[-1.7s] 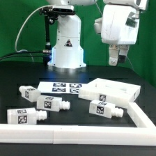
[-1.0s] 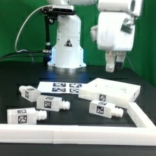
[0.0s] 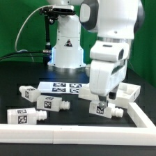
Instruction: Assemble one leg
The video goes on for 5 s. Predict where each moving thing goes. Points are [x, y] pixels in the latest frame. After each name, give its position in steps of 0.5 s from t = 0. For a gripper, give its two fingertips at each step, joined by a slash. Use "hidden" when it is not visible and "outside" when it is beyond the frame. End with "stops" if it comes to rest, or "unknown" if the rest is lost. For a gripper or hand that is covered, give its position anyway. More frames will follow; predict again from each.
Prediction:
white table leg with tags: [105, 109] [105, 109] [105, 108] [88, 95] [71, 83] [58, 88] [55, 92] stops
gripper: [104, 107]/[111, 100] [105, 116]/[112, 108] [106, 112]/[109, 109] [77, 87]/[82, 85] [73, 87]/[78, 85] [55, 92]/[61, 90] [51, 94]/[63, 90] [60, 75]/[77, 74] [71, 75]/[90, 74] [79, 77]/[98, 79] [80, 82]/[100, 84]

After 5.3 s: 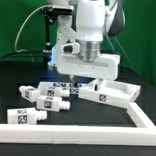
white square tabletop: [110, 93] [109, 91] [106, 83] [106, 80] [100, 81] [98, 87] [104, 96] [106, 99] [106, 109] [105, 114] [105, 115]
gripper: [77, 87]/[95, 90] [83, 88]/[89, 89] [76, 83]/[77, 83] [77, 80]/[79, 80] [63, 81]/[65, 81] [62, 84]/[65, 84] [73, 96]/[75, 96] [72, 96]/[74, 96] [70, 110]/[73, 110] [70, 116]/[72, 116] [70, 118]/[73, 118]

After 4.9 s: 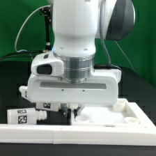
gripper: [70, 117]/[73, 118] [70, 118]/[72, 118] [65, 116]/[76, 117] [50, 86]/[78, 88] [51, 87]/[79, 89] [41, 79]/[67, 80] [35, 84]/[57, 80] [31, 86]/[52, 82] [30, 87]/[51, 84] [33, 88]/[53, 84] [29, 86]/[48, 83]

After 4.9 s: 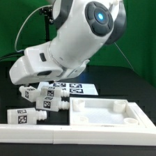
white table leg with tags: [30, 93] [30, 93] [30, 93] [30, 93] [30, 93] [37, 79] [43, 72] [69, 68] [93, 62] [97, 66] [110, 70]
gripper: [28, 85]/[48, 82] [21, 88]/[41, 86] [20, 89]/[41, 88] [22, 93]/[42, 92] [27, 93]/[39, 92] [31, 76]/[40, 76] [40, 69]/[50, 69] [62, 59]/[72, 59] [87, 54]/[99, 54] [87, 56]/[99, 56] [97, 55]/[111, 56]

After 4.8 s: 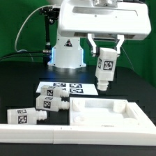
white table leg with tags: [106, 68] [116, 72] [126, 76] [132, 83] [135, 92] [134, 101] [135, 106] [135, 108] stops
gripper: [101, 55]/[114, 56] [97, 60]/[110, 62] [120, 63]/[134, 63] [126, 66]/[139, 66] [128, 81]/[141, 81] [127, 89]/[140, 89] [127, 95]/[139, 95] [126, 97]/[141, 97] [122, 93]/[150, 92] [122, 97]/[151, 94] [119, 96]/[148, 94]

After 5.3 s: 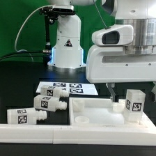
gripper: [118, 102]/[148, 101] [127, 101]/[141, 101] [124, 101]/[136, 104] [123, 100]/[129, 104] [124, 99]/[150, 104] [120, 101]/[151, 102] [128, 101]/[142, 102] [127, 100]/[139, 103] [133, 100]/[137, 105] [129, 98]/[149, 105] [126, 99]/[155, 103]

